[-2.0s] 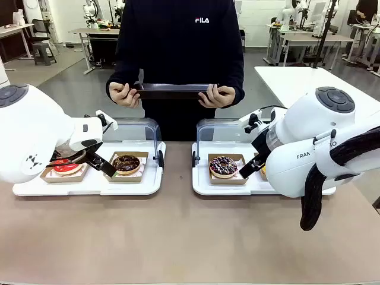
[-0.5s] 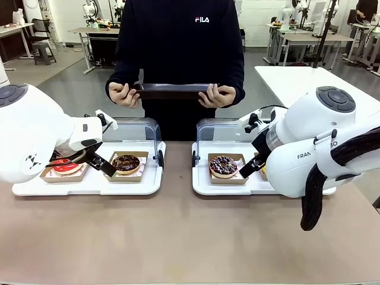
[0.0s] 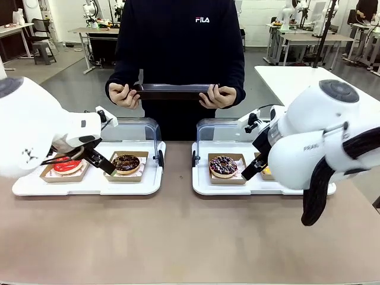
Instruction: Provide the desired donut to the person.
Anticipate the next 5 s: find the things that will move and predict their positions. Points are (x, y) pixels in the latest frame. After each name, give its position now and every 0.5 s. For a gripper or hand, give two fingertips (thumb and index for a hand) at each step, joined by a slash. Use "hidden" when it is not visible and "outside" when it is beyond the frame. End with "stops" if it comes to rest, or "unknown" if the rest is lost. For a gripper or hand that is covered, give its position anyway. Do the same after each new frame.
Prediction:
black serving tray: (175, 91) (175, 92) (175, 93) (175, 93) (174, 92) (174, 91) (173, 91) (175, 91) (180, 91) (185, 91) (189, 91)
hand on the left: (123, 88)/(127, 85) (122, 89)/(126, 85) (122, 90)/(126, 86) (122, 90)/(126, 86) (122, 89)/(126, 85) (121, 88)/(126, 85) (121, 88)/(126, 84) (119, 89)/(122, 86) (104, 95)/(98, 97) (90, 102)/(74, 109) (78, 107)/(55, 118)
hand on the right: (218, 90)/(216, 85) (218, 90)/(216, 85) (219, 90)/(216, 85) (219, 90)/(216, 85) (218, 89)/(215, 85) (218, 88)/(215, 84) (218, 88)/(215, 83) (219, 87)/(216, 84) (223, 87)/(221, 90) (227, 87)/(225, 95) (230, 87)/(229, 100)
robot's left gripper: (114, 173)/(95, 160) (68, 157)/(57, 143) (14, 150)/(8, 134) (11, 143)/(3, 127) (5, 131)/outside (7, 124)/outside (10, 122)/(0, 105) stops
robot's right gripper: (264, 163)/(245, 178) (308, 142)/(299, 160) (343, 128)/(340, 147) (346, 123)/(342, 141) (346, 119)/(342, 138) (349, 114)/(345, 134) (351, 111)/(346, 131) stops

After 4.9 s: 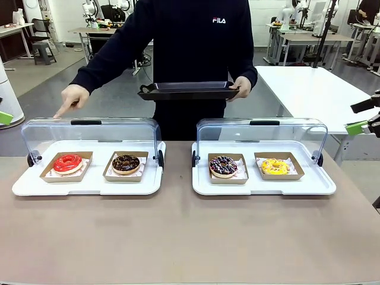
black serving tray: (189, 91) (188, 90) (182, 91) (178, 92) (176, 92) stops
hand on the right: (230, 87)/(229, 100) (230, 86)/(229, 99) (224, 87)/(223, 100) (220, 88)/(219, 101) (218, 88)/(217, 100) stops
robot's left gripper: (11, 121)/(1, 104) (11, 121)/(1, 104) (11, 121)/(1, 104) (11, 121)/(1, 104) (12, 123)/(2, 105) (19, 148)/(11, 128) (6, 160)/(2, 139) (3, 169)/(4, 147) (19, 169)/(22, 147) (32, 176)/(40, 155) (33, 180)/(43, 160)

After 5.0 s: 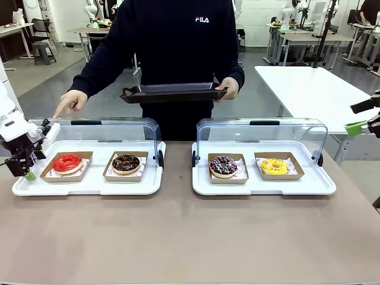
red glazed donut in cardboard box: (67, 166) (67, 166) (67, 166) (67, 166) (68, 164) (69, 165) (65, 160) (48, 151) (30, 142) (22, 139) (23, 140)
hand on the left: (78, 109)/(54, 118) (75, 104)/(57, 118) (72, 99)/(60, 118) (72, 99)/(61, 118) (72, 99)/(61, 118) (72, 99)/(61, 118) (73, 99)/(61, 118) (94, 97)/(84, 111) (121, 95)/(112, 103) (131, 96)/(124, 101) (130, 97)/(123, 102)
robot's left gripper: (33, 180)/(43, 160) (37, 186)/(48, 166) (37, 187)/(48, 169) (46, 181)/(48, 178) (48, 180)/(49, 177) (49, 178)/(49, 178) (40, 182)/(40, 182) (25, 156)/(25, 156) outside outside outside

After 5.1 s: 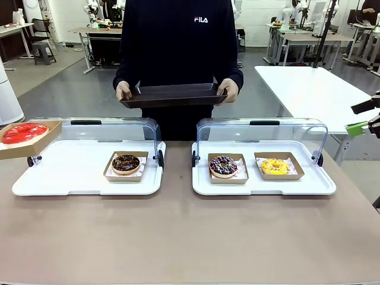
red glazed donut in cardboard box: (23, 140) (23, 140) (23, 140) (23, 140) (23, 138) (37, 125) (92, 96) (127, 81) (134, 91) (141, 100) (144, 103)
black serving tray: (173, 96) (172, 100) (173, 107) stops
hand on the left: (129, 97)/(123, 102) (123, 102)/(115, 107) (122, 97)/(118, 107) (117, 98)/(118, 108) (114, 99)/(117, 109) stops
hand on the right: (218, 94)/(217, 105) (222, 96)/(227, 103) (229, 106)/(234, 111) (228, 105)/(234, 112) (228, 103)/(232, 110) (227, 100)/(229, 108) stops
robot's left gripper: outside outside outside outside outside outside (77, 81)/(78, 81) (111, 92)/(111, 92) (123, 107)/(123, 107) (122, 113)/(131, 99) (121, 107)/(129, 97)

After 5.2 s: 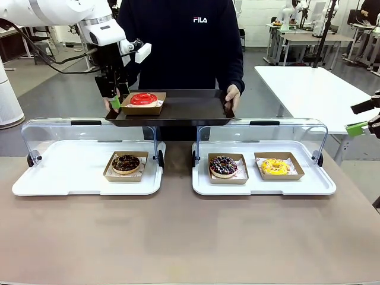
red glazed donut in cardboard box: (144, 103) (142, 102) (147, 96) (149, 96) (152, 95) (153, 94) (154, 94) (154, 94) (154, 94) (154, 95) (146, 93)
black serving tray: (171, 107) (169, 106) (172, 100) (173, 100) (174, 99) (175, 98) (176, 98) (175, 98) (175, 98) (175, 98) (166, 98)
hand on the left: (111, 99)/(116, 110) (111, 98)/(114, 109) (121, 93)/(118, 102) (125, 95)/(121, 102) (128, 96)/(124, 102) (131, 98)/(125, 102) (133, 98)/(125, 102) (133, 96)/(126, 102) (133, 96)/(126, 102) (133, 97)/(126, 103) (124, 95)/(117, 100)
hand on the right: (227, 100)/(229, 107) (226, 98)/(226, 107) (226, 93)/(229, 103) (222, 97)/(227, 104) (219, 101)/(225, 105) (218, 100)/(225, 106) (218, 99)/(225, 106) (217, 100)/(224, 107) (217, 101)/(224, 107) (217, 101)/(224, 107) (215, 100)/(221, 108)
robot's left gripper: (118, 107)/(127, 95) (118, 106)/(128, 92) (118, 106)/(128, 92) (118, 106)/(128, 92) (118, 106)/(128, 92) (88, 99)/(101, 85) (20, 114)/(35, 94) (12, 126)/(18, 105) (9, 119)/(10, 99) (13, 114)/(13, 95) (13, 114)/(13, 95)

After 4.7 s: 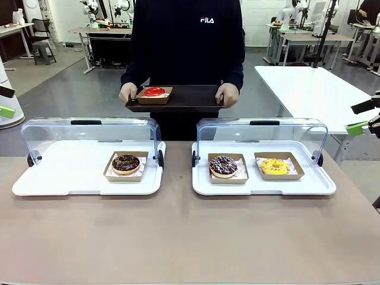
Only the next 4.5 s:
red glazed donut in cardboard box: (154, 95) (141, 92) (134, 93) (138, 93) (143, 94) stops
black serving tray: (175, 99) (160, 97) (156, 98) (160, 98) (164, 99) stops
hand on the left: (133, 97)/(126, 103) (119, 93)/(111, 98) (112, 95)/(105, 100) (117, 95)/(109, 100) (121, 95)/(114, 100) stops
hand on the right: (217, 101)/(224, 107) (214, 100)/(219, 109) (222, 106)/(226, 119) (221, 107)/(225, 120) (219, 108)/(225, 120) stops
robot's right gripper: (353, 112)/(348, 131) (353, 112)/(348, 131) (353, 112)/(348, 131) (353, 112)/(348, 131) (353, 112)/(348, 131) (311, 110)/(308, 133) (252, 139)/(253, 162) (253, 139)/(255, 161) (245, 160)/(246, 181) (242, 161)/(244, 180)

